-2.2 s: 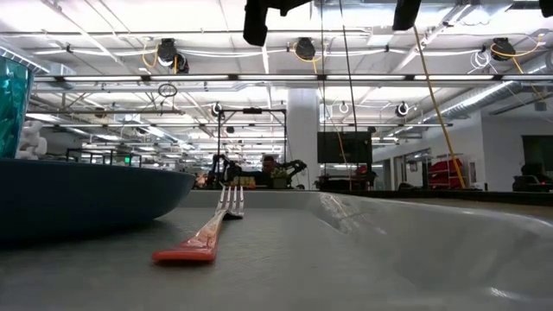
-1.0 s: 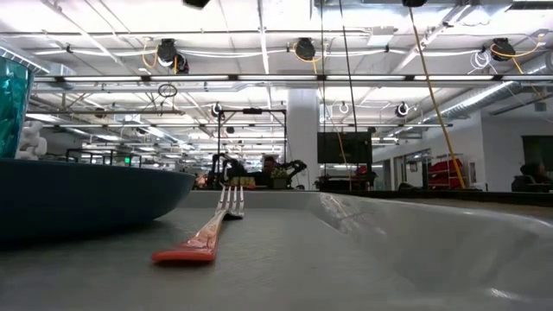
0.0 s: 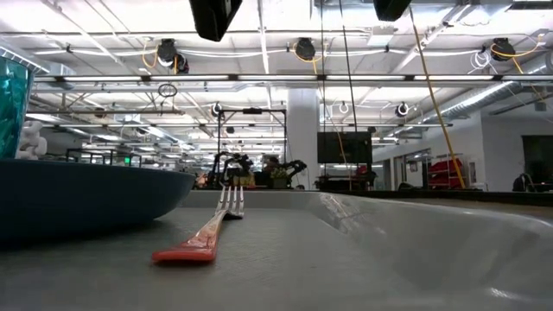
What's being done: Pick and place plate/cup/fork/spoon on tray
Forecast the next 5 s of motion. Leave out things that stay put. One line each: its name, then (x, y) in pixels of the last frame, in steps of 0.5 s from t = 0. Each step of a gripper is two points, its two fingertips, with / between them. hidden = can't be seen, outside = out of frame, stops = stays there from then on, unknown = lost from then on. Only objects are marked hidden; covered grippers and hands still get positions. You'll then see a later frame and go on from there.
spoon with yellow handle: hidden hidden hidden (334, 35) (315, 116) (321, 169) (330, 185) (333, 186) (340, 181) (317, 198) (286, 221)
robot's right gripper: outside outside outside outside (300, 91)/(300, 96) (308, 139)/(309, 143) (315, 163)/(320, 176) (314, 164)/(319, 177) (313, 169)/(320, 186) (312, 147)/(324, 183) (268, 143)/(294, 163)

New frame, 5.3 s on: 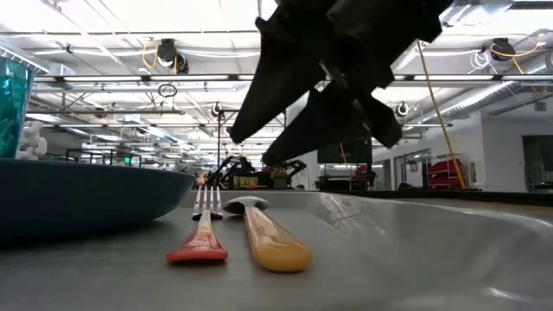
spoon with yellow handle: (267, 234) (267, 234) (293, 220) (316, 192) (366, 166) (362, 175) (335, 207) (328, 216) (334, 216) stops
fork with red handle: (203, 231) (203, 231) (211, 225) (230, 219) stops
dark blue plate: (82, 197) (82, 197) (86, 196) (102, 194) stops
robot's right gripper: (241, 140)/(269, 160) (237, 218)/(267, 229) (257, 222)/(268, 225) (255, 177)/(255, 177) (301, 154)/(301, 154) (306, 161)/(309, 161) (295, 156)/(303, 159) (277, 178)/(305, 190) (283, 167)/(311, 181) (305, 184)/(332, 193) (306, 195)/(327, 200)

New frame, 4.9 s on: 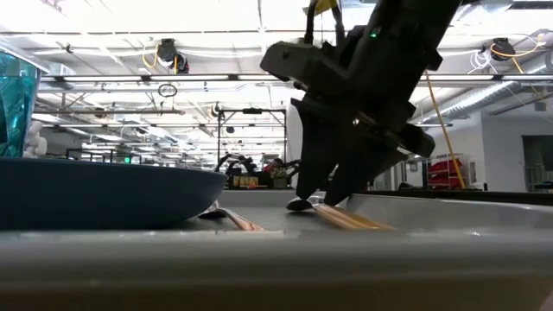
spoon with yellow handle: (335, 216) (335, 216) (330, 215) (330, 205) (347, 185) (359, 169) (353, 176) (339, 189) (308, 203) (298, 208) (301, 208)
fork with red handle: (230, 219) (230, 219) (224, 218) (228, 215) (247, 213) stops
dark blue plate: (102, 194) (102, 194) (101, 194) (104, 193) (113, 192) stops
robot's right gripper: (305, 195)/(329, 200) (305, 196)/(323, 201) (301, 228)/(320, 230) (296, 219)/(301, 219) (292, 157)/(292, 157) (313, 151)/(313, 151) (312, 150)/(312, 150) (301, 148)/(315, 149) (305, 178)/(321, 180) (290, 176)/(308, 181) (276, 176)/(284, 178)

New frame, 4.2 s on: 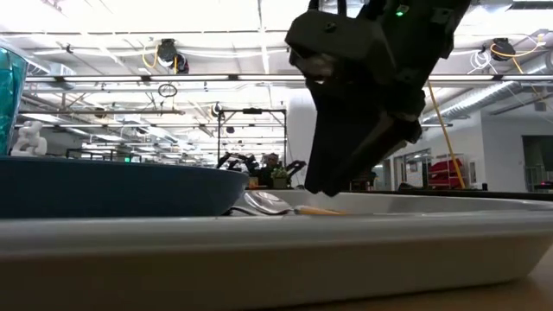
spoon with yellow handle: (296, 208) (299, 208) (302, 208) (311, 207) (316, 207) (314, 207) (310, 206) (306, 205) stops
gray tray: (271, 247) (271, 247) (271, 247) (271, 247) (271, 247) (269, 246) (263, 243) (249, 237) (222, 228) (206, 223) (206, 223)
translucent teal cup: (6, 112) (6, 112) (6, 112) (6, 112) (6, 112) (8, 114) (13, 117) (27, 122) (55, 132) (72, 138) (72, 138)
robot's right gripper: (311, 188)/(327, 190) (272, 166)/(289, 171) (281, 193)/(284, 194) (294, 217)/(294, 217) (274, 133)/(274, 133) (321, 51)/(321, 51) (335, 64)/(335, 64) (321, 54)/(321, 54) (267, 117)/(267, 117) (267, 176)/(267, 176) (261, 208)/(261, 208)

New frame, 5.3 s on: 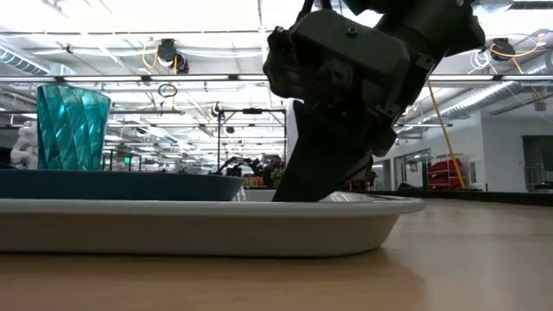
fork with red handle: (244, 203) (247, 203) (250, 203) (255, 203) (264, 203) (265, 203) hidden hidden (275, 202) stops
robot's left gripper: outside outside outside outside outside outside outside outside outside (135, 3)/outside (173, 10)/(172, 5)
robot's right gripper: (283, 224)/(283, 224) (260, 161)/(260, 161) (257, 200)/(257, 200) (269, 205)/(269, 205) (269, 161)/(269, 161) (299, 205)/(299, 205) (277, 214)/(277, 214) (264, 173)/(264, 173) (306, 194)/(306, 194) (285, 188)/(285, 188) (294, 197)/(294, 197)

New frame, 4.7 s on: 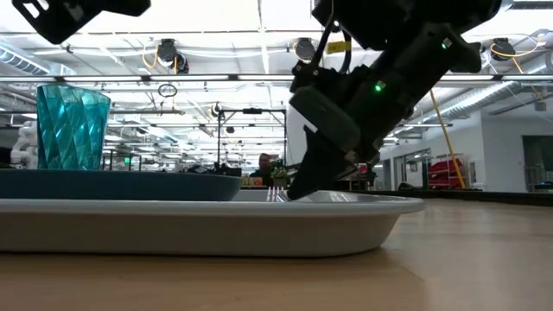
spoon with yellow handle: (302, 203) (302, 203) (303, 203) (305, 203) (307, 203) (310, 202) (310, 202) (311, 202) (313, 201) stops
robot's left gripper: (152, 9)/(151, 4) (211, 8)/(211, 3) outside outside (238, 12)/(238, 9) (241, 7)/(241, 4) outside outside outside outside outside
robot's right gripper: (290, 193)/(290, 193) (293, 197)/(293, 197) (293, 200)/(293, 200) (294, 206)/(294, 206) (309, 188)/(309, 188) (301, 193)/(301, 193) (300, 192)/(300, 192) (301, 200)/(301, 200) (302, 198)/(302, 198) (311, 165)/(311, 165) (317, 173)/(317, 173)

